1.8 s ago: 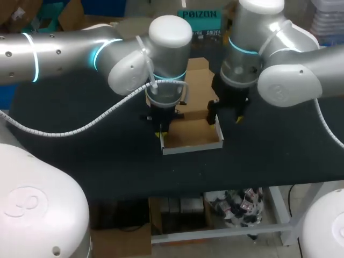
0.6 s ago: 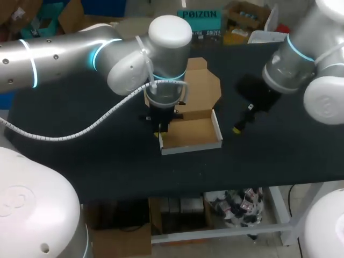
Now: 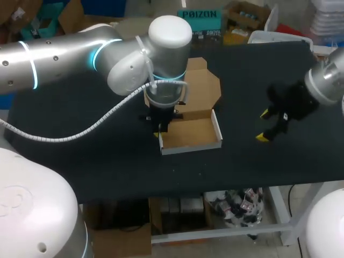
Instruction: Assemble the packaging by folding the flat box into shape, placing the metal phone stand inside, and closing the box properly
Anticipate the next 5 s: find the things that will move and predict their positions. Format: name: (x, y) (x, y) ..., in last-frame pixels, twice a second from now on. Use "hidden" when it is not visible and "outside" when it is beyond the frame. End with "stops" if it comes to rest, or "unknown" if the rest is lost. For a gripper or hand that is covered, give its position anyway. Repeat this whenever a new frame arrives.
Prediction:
cardboard mailer box: (184, 106) (182, 106) (177, 108) (175, 107) stops
robot's left gripper: (158, 132) (155, 132) (151, 133) (148, 132) (147, 132) (149, 131) (151, 129) (141, 132) (126, 134) (113, 137) (107, 138)
robot's right gripper: (264, 126) (261, 135) (266, 138) (265, 138) (262, 138) (261, 137) (264, 137) (266, 137) (272, 135) (284, 132) (297, 129)

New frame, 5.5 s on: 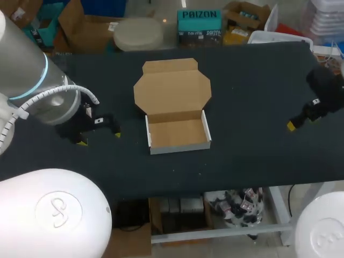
robot's left gripper: (99, 136) (98, 133) (96, 133) (93, 131) (90, 130) (85, 128) (84, 126) (84, 125) (84, 123) (81, 117) (78, 107)

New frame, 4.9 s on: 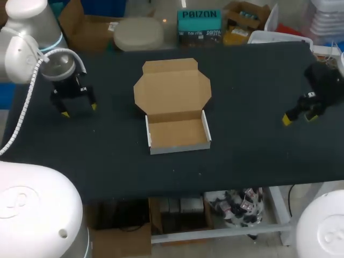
robot's left gripper: (79, 109) (73, 101) (69, 95) (66, 89) (63, 85) (63, 81) (63, 78) (63, 78) (62, 77) (61, 76) (60, 74)

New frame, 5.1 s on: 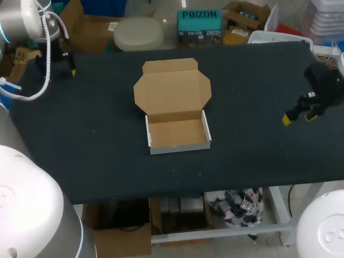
robot's left gripper: (60, 74) (60, 73) (60, 71) (60, 70) (59, 69) (59, 68) (59, 67) (56, 67) (54, 64) (55, 63) (58, 66)
robot's right gripper: (300, 118) (300, 118) (300, 118) (300, 118) (300, 118) (300, 118) (300, 118) (300, 118) (300, 118) (292, 114) (295, 120)

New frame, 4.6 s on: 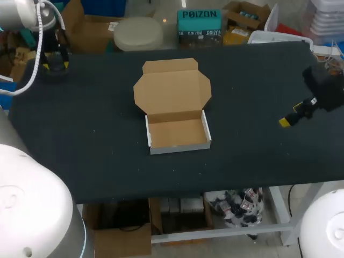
dark metal phone stand: (56, 64) (59, 67) (60, 73) (59, 76) (63, 78) (72, 80) (88, 87) (113, 96) (140, 102) (156, 111) (164, 119)
robot's left gripper: (56, 63) (59, 67) (61, 74) (60, 76) (64, 78) (72, 79) (85, 83) (114, 94) (141, 98) (158, 107) (166, 115)
robot's right gripper: (292, 115) (296, 121) (289, 126) (286, 126) (284, 124) (282, 125) stops

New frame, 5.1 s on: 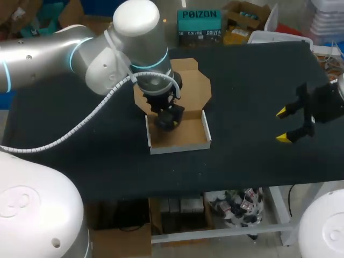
dark metal phone stand: (166, 120) (171, 126) (175, 131) (176, 132) (176, 133) (177, 132) stops
robot's left gripper: (167, 116) (172, 121) (177, 125) (178, 128) (178, 128) (177, 126) (177, 122) (177, 120) (172, 126) (176, 137) (180, 146)

